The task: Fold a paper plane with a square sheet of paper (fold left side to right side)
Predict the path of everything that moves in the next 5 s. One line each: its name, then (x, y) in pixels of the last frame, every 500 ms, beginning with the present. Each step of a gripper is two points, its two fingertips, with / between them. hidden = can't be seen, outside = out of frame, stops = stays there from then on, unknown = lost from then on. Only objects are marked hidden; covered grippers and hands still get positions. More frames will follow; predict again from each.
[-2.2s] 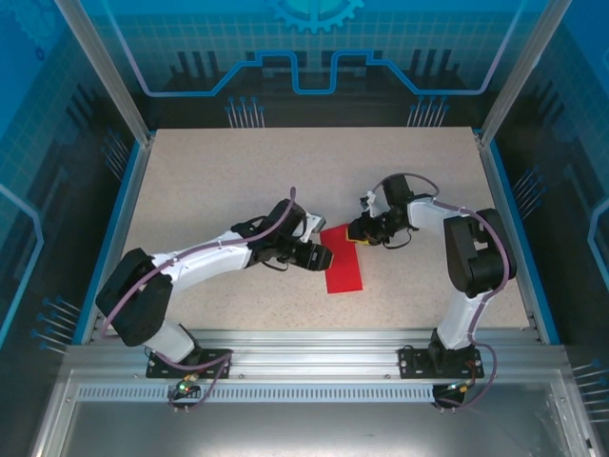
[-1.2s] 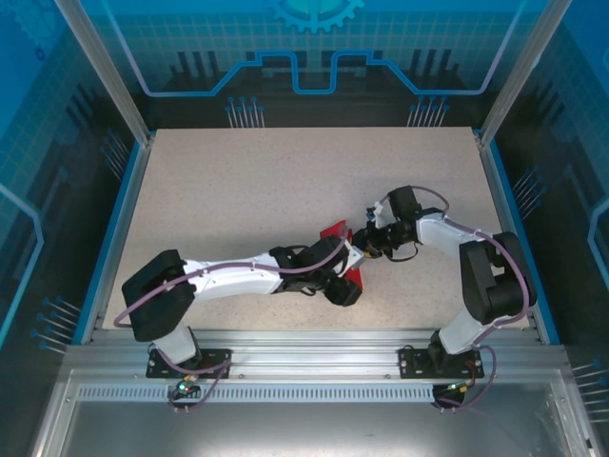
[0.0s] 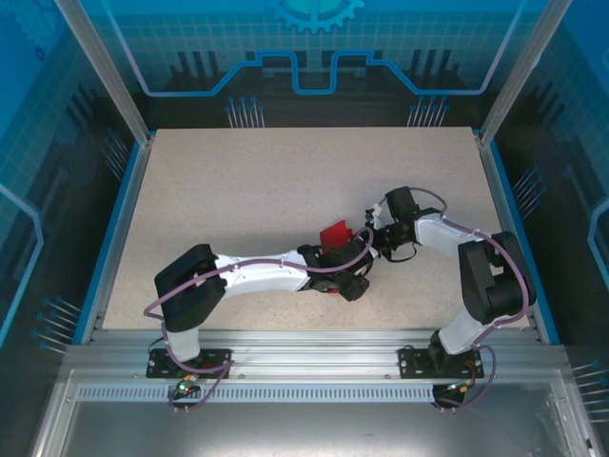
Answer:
robot's left gripper: (349, 277)/(360, 287) (352, 282)/(355, 284) (349, 280)/(350, 281) (341, 274)/(341, 274) (331, 267)/(332, 267) (326, 266)/(327, 266) stops
robot's right gripper: (348, 252)/(350, 253) (348, 252)/(351, 254) (347, 248)/(355, 252) (365, 245)/(370, 248) (359, 278)/(359, 279) (361, 286)/(362, 286) (361, 286)/(362, 287) (362, 287)/(362, 287) (361, 286)/(362, 287) (361, 286)/(362, 287) (358, 275)/(362, 276)

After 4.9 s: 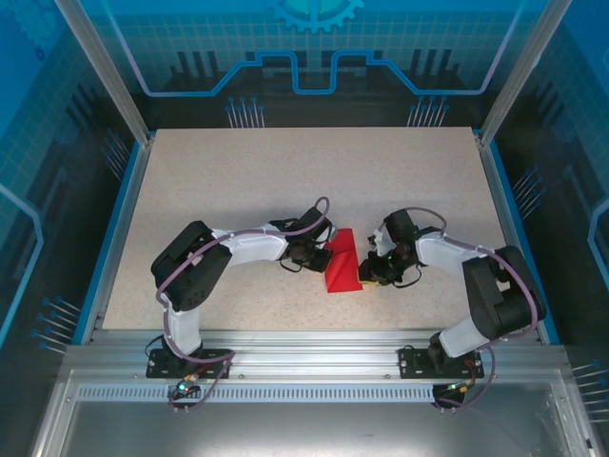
robot's left gripper: (323, 265)/(324, 266) (323, 265)/(324, 265) (323, 264)/(324, 265) (323, 262)/(323, 262) (324, 261)/(325, 261) (325, 260)/(325, 260) (322, 259)/(327, 260) (323, 268)/(329, 269) (333, 283)/(338, 283) (333, 286)/(338, 286) (332, 289)/(337, 290)
robot's right gripper: (359, 281)/(363, 282) (346, 265)/(349, 266) (337, 261)/(340, 262) (338, 264)/(341, 265) (340, 264)/(342, 265) stops

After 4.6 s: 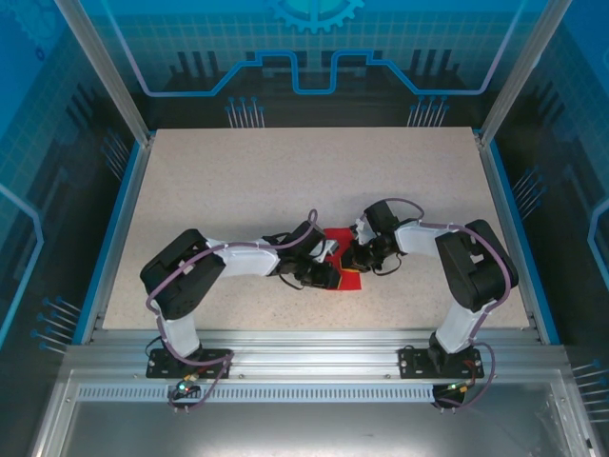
robot's right gripper: (341, 269)/(343, 269) (341, 269)/(343, 269) (341, 264)/(343, 265) (338, 265)/(340, 266) (339, 271)/(340, 271) (339, 271)/(340, 271) (340, 269)/(340, 269) (338, 278)/(338, 278) (343, 270)/(343, 270) (351, 257)/(351, 257) (354, 266)/(354, 266)

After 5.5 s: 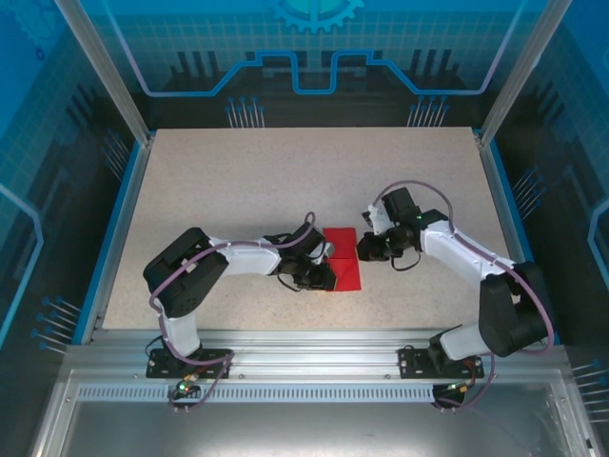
red paper sheet: (341, 260) (341, 260) (341, 260) (341, 260) (339, 260) (333, 265) (330, 266) (330, 266) (330, 265) (331, 258) (333, 231)
robot's left gripper: (327, 290)/(332, 290) (327, 290)/(332, 290) (327, 290)/(331, 290) (327, 290)/(331, 290) (325, 290)/(331, 291) (312, 295)/(323, 295) (311, 276)/(324, 276) (317, 274)/(319, 274) (313, 273)/(316, 273) (304, 258)/(319, 258) (267, 229)/(293, 227)
robot's right gripper: (358, 257)/(360, 257) (339, 280)/(339, 280) (338, 277)/(338, 277) (352, 264)/(352, 264) (355, 259)/(356, 259) (353, 256)/(356, 256) (353, 249)/(364, 250) (346, 264)/(358, 266) (332, 265)/(340, 266) (331, 260)/(331, 260) (337, 234)/(337, 234)

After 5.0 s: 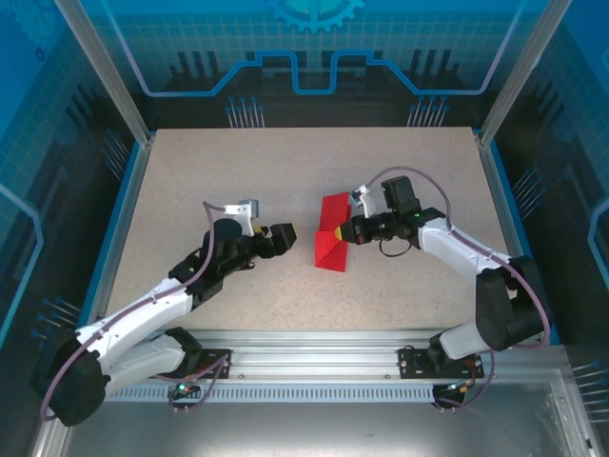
red paper sheet: (333, 231) (327, 218) (321, 212) (319, 215) (316, 215) (310, 213) (315, 223) (308, 250) (319, 252) stops
robot's left gripper: (267, 229)/(293, 227) (264, 229)/(290, 230) (291, 231)/(309, 236) (307, 230)/(313, 233) (309, 232)/(311, 233) (302, 232)/(302, 232) (300, 236)/(301, 237) (307, 260)/(310, 262) (326, 252)/(343, 255) (286, 234)/(304, 231) (285, 237)/(301, 233)
robot's right gripper: (337, 234)/(337, 234) (334, 224)/(334, 224) (330, 222)/(330, 222) (328, 224)/(328, 224) (328, 222)/(328, 222) (333, 223)/(337, 218) (397, 223)/(414, 226) (412, 232)/(430, 236) (397, 239)/(414, 244) (341, 236)/(353, 238) (323, 230)/(335, 231)

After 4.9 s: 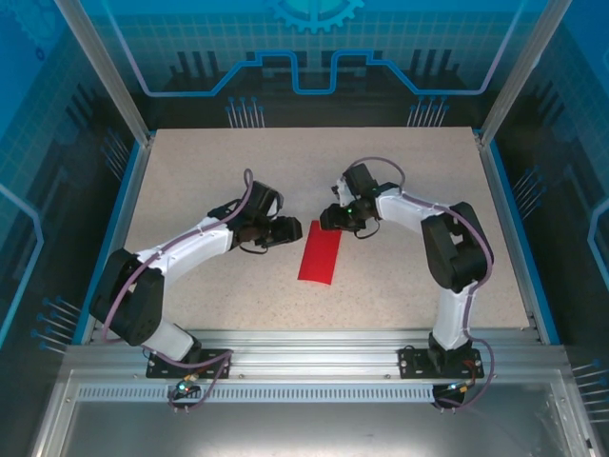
robot's left gripper: (282, 239)/(298, 235) (290, 245)/(304, 241) (294, 253)/(307, 248) (297, 255)/(308, 251) (300, 257)/(310, 254) (302, 254)/(309, 252) (303, 257)/(304, 257) stops
robot's right gripper: (323, 228)/(335, 228) (322, 232)/(332, 232) (319, 233)/(328, 232) (317, 235)/(326, 233) (317, 235)/(326, 233) (316, 235)/(326, 233) (317, 234)/(330, 231) (322, 281)/(336, 266) (311, 306)/(319, 283) (305, 293)/(309, 279) (306, 283)/(306, 283)

